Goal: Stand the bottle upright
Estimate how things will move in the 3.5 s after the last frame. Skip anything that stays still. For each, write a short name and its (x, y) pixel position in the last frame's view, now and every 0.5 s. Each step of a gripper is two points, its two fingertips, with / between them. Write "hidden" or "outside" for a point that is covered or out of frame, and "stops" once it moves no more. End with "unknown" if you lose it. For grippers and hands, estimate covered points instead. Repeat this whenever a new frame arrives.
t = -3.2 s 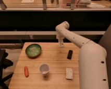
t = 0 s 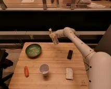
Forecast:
clear plastic bottle: (54, 37) (55, 38) (54, 37) (52, 37) (51, 38) (51, 41) (51, 42) (51, 43)
robot's right gripper: (53, 36)/(53, 36) (54, 37)/(54, 37) (53, 36)/(52, 37) (51, 36)/(51, 36) (50, 38)/(50, 38) (50, 40)/(50, 40) (51, 40)/(50, 42) (52, 40)/(49, 44)

